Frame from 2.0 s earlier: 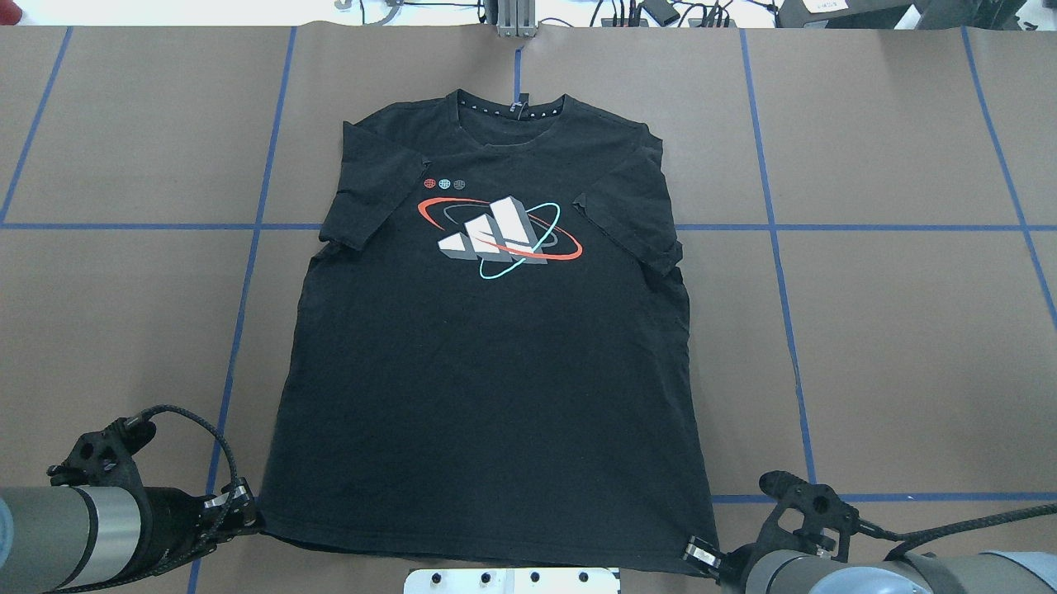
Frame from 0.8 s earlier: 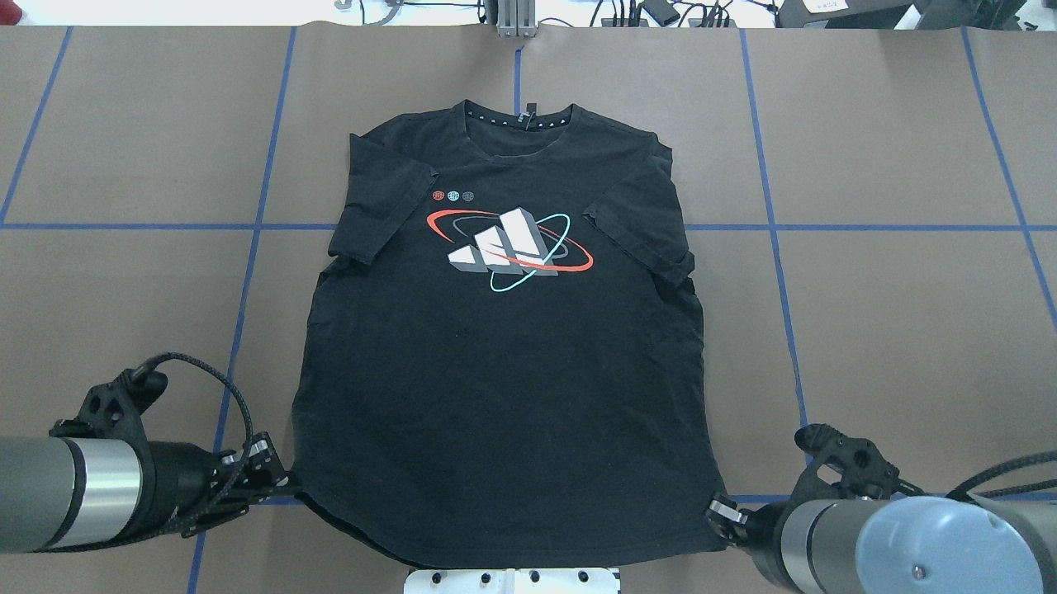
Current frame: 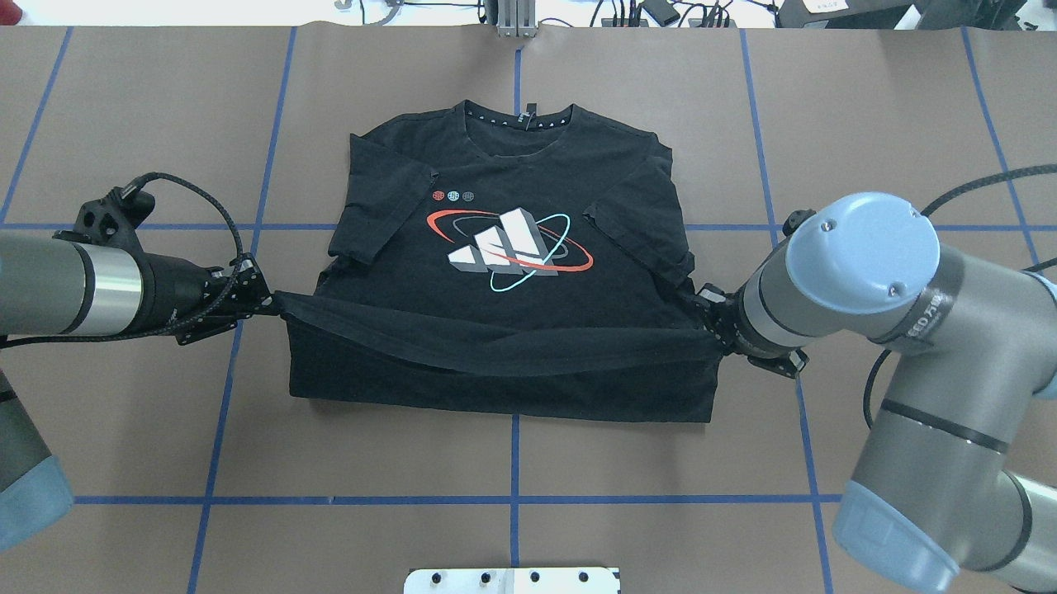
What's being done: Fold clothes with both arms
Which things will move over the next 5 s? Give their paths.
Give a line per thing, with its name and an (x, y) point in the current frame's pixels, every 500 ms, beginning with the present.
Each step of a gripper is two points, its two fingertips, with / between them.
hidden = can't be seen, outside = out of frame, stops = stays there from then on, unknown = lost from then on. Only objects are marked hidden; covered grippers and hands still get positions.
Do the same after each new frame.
black T-shirt: (509, 272) (511, 258) (512, 246) (512, 240) stops
robot's left gripper: (280, 304)/(281, 303) (290, 258)/(290, 257) (293, 218)/(294, 218) (291, 188)/(291, 187) (286, 180)/(286, 180) (278, 170)/(278, 170) (291, 160)/(292, 160) (302, 152)/(302, 151) (315, 138)/(316, 136) (311, 129)/(317, 123) (300, 126)/(320, 105)
robot's right gripper: (724, 347)/(725, 348) (747, 287)/(748, 288) (742, 234)/(743, 235) (729, 207)/(730, 207) (726, 201)/(727, 201) (739, 199)/(740, 199) (728, 195)/(729, 196) (720, 192)/(721, 193) (714, 190)/(716, 190) (709, 184)/(711, 185) (676, 158)/(704, 175)

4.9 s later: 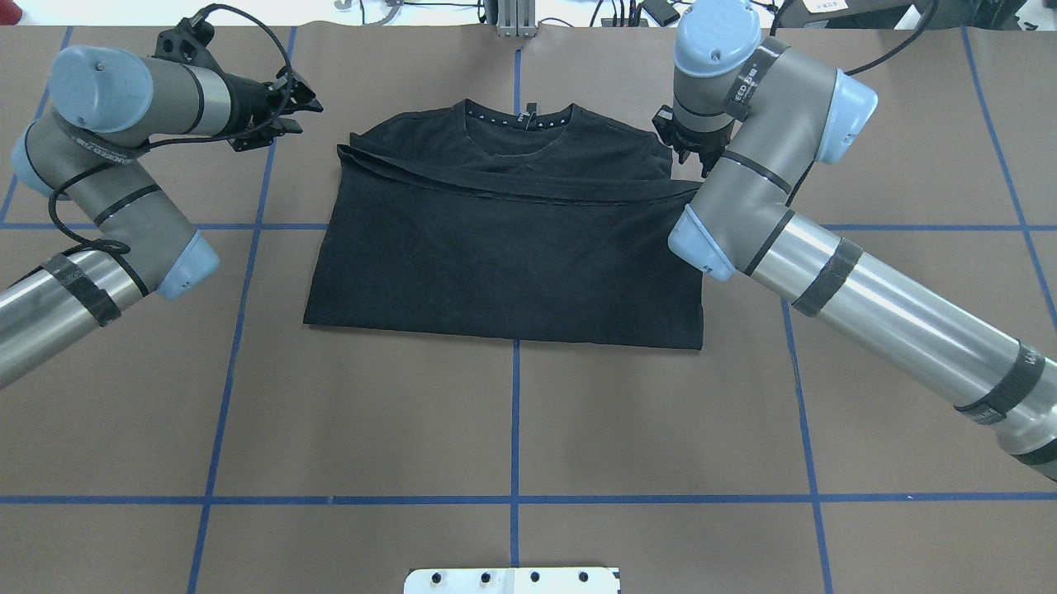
robot's right gripper: (686, 163)/(705, 174) (683, 185)/(734, 218) (696, 247)/(741, 290) (692, 284)/(730, 332) (681, 311)/(716, 352) (678, 317)/(708, 352) (682, 324)/(703, 348) (693, 330)/(693, 330) (694, 322)/(695, 322) (678, 316)/(698, 339) (673, 318)/(705, 354)

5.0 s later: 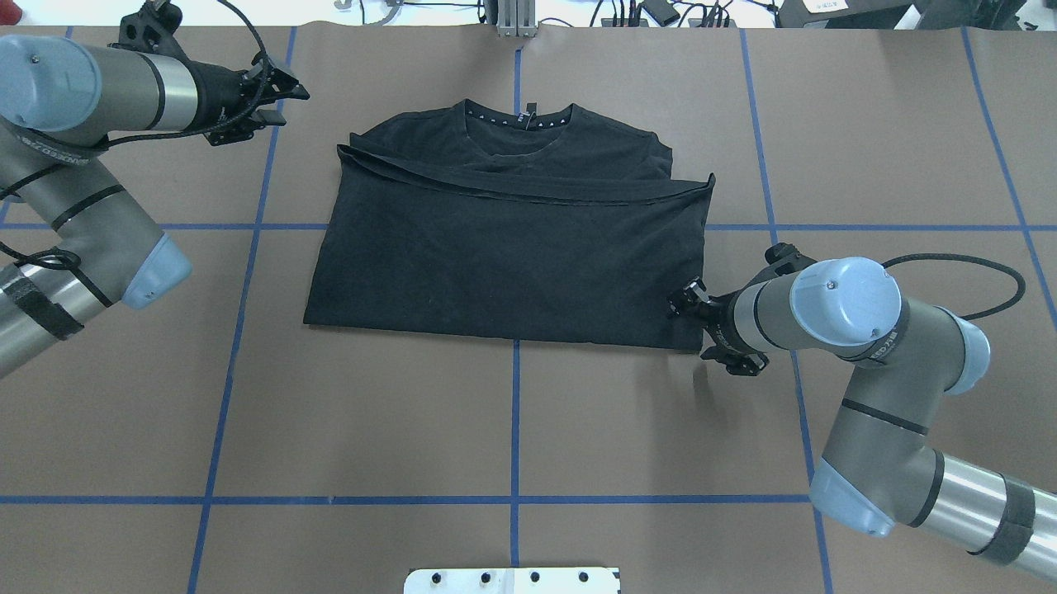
black T-shirt: (512, 233) (512, 233) (512, 233) (512, 230) (514, 231) (542, 276) (560, 336) (557, 360) stops
robot's left gripper: (283, 118)/(305, 94) (282, 119)/(304, 95) (281, 119)/(303, 95) (279, 121)/(300, 97) (279, 121)/(301, 96) (282, 123)/(303, 98) (279, 151)/(302, 124) (281, 197)/(308, 170) (305, 259)/(336, 236) (313, 290)/(345, 271) (312, 301)/(344, 282)
robot's right gripper: (673, 318)/(705, 354) (675, 324)/(701, 354) (687, 335)/(687, 336) (692, 323)/(692, 323) (707, 329)/(707, 329) (704, 420)/(704, 420) (669, 555)/(669, 555) (647, 544)/(682, 578) (643, 424)/(695, 485) (646, 387)/(694, 448) (648, 377)/(695, 437)

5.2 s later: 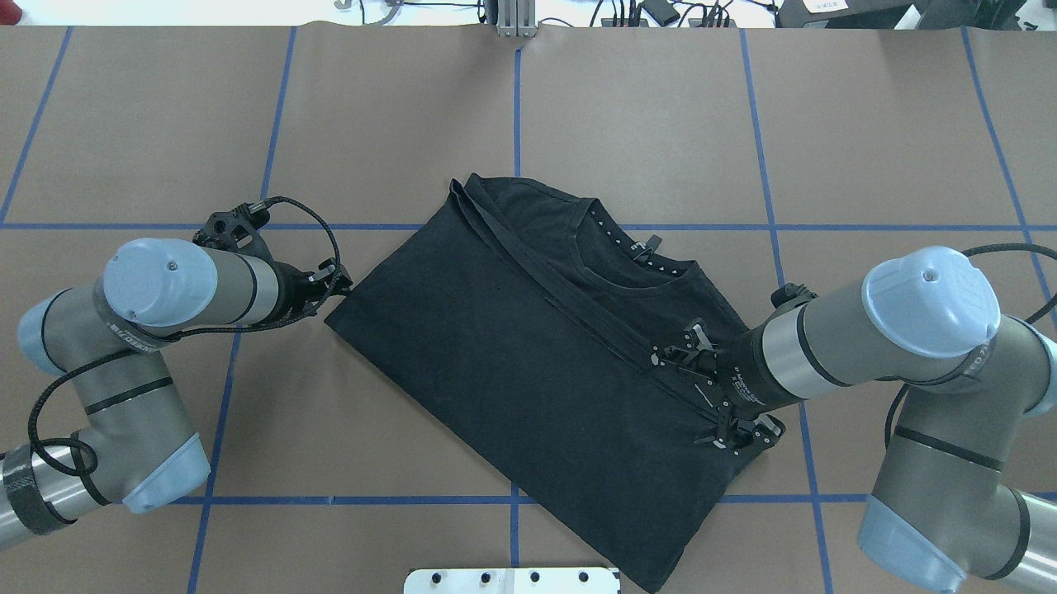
black T-shirt: (557, 366) (557, 366) (557, 366) (557, 366) (559, 365) (547, 321) (531, 273) (524, 262) (518, 250) stops
robot's left gripper: (314, 307)/(346, 288) (316, 317)/(348, 299) (322, 318)/(347, 304) (337, 311)/(338, 311) (342, 274)/(343, 273) (370, 151)/(370, 151) (416, 79)/(417, 78) (401, 54)/(402, 54) (400, 39)/(425, 27) (324, 94)/(378, 67) (290, 122)/(345, 96)
robot's right gripper: (649, 376)/(695, 436) (649, 376)/(696, 436) (650, 376)/(697, 435) (651, 375)/(697, 434) (654, 365)/(699, 425) (656, 339)/(699, 401) (659, 320)/(702, 382) (648, 304)/(691, 363) (618, 288)/(661, 347) (586, 340)/(648, 376) (582, 407)/(644, 394)

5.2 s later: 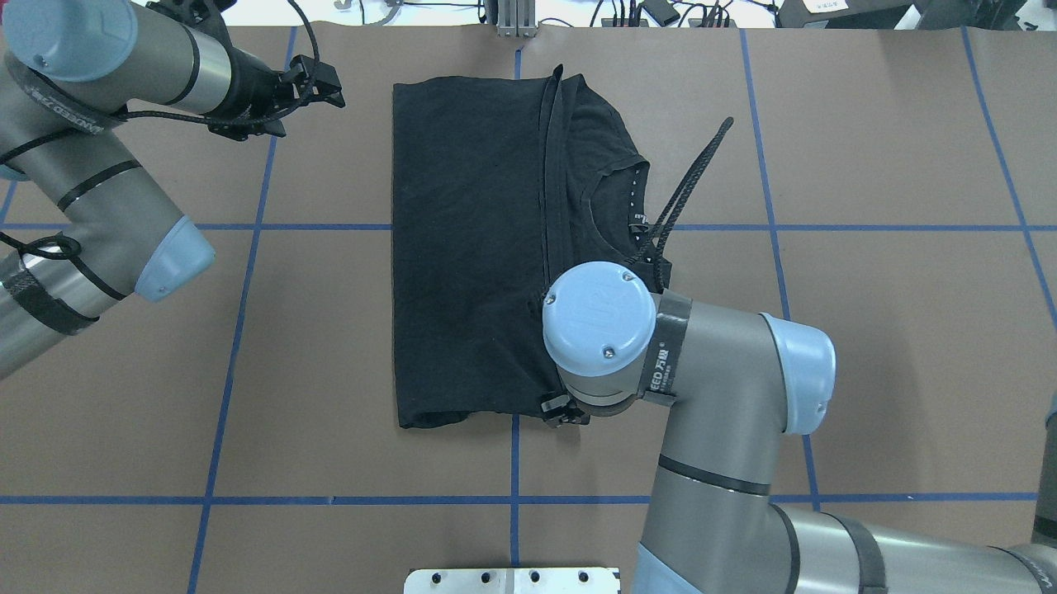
black T-shirt: (517, 249) (517, 249) (517, 249) (517, 249) (517, 249) (521, 253) (538, 269) (549, 287) stops
robot's left gripper: (285, 128)/(340, 102) (285, 137)/(338, 108) (287, 141)/(340, 112) (290, 145)/(342, 116) (291, 145)/(344, 116) (294, 144)/(346, 113) (302, 148)/(353, 116) stops
robot's right gripper: (579, 414)/(633, 393) (553, 418)/(592, 396) (547, 415)/(580, 395) (555, 412)/(584, 395) (566, 413)/(581, 404) (589, 397)/(589, 397) (660, 406)/(660, 406) (698, 426)/(705, 424) (700, 423)/(741, 413) (614, 373)/(679, 357) (597, 349)/(657, 334)

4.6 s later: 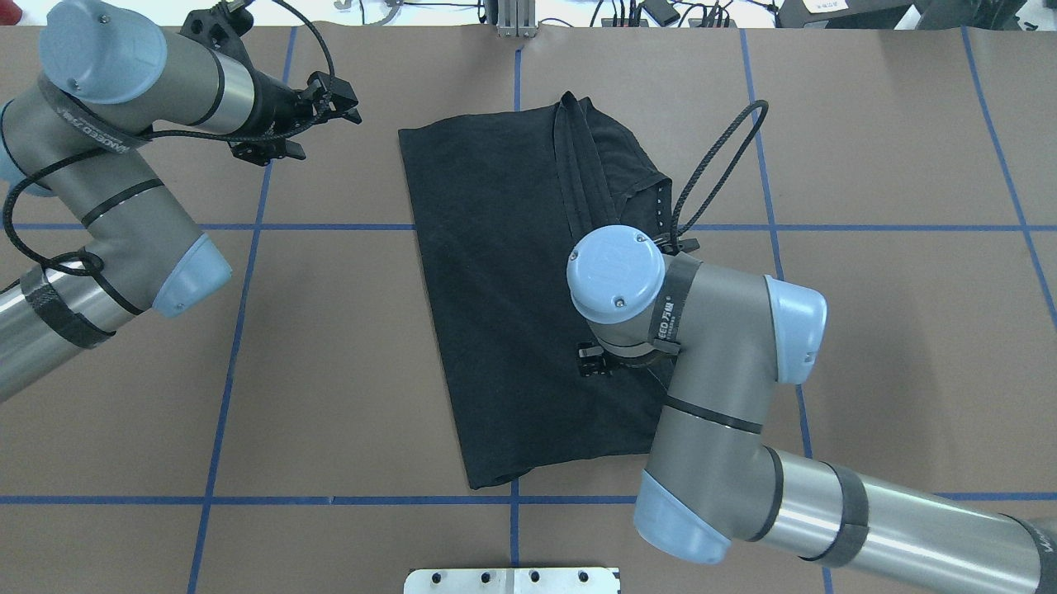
robot's right gripper: (603, 367)/(667, 352) (600, 346)/(660, 331) (631, 346)/(689, 328) (697, 334)/(755, 310) (655, 318)/(715, 297) (596, 324)/(655, 306) (604, 322)/(661, 304) (624, 321)/(681, 302) (678, 319)/(735, 296) (654, 292)/(713, 269) (597, 265)/(653, 247)

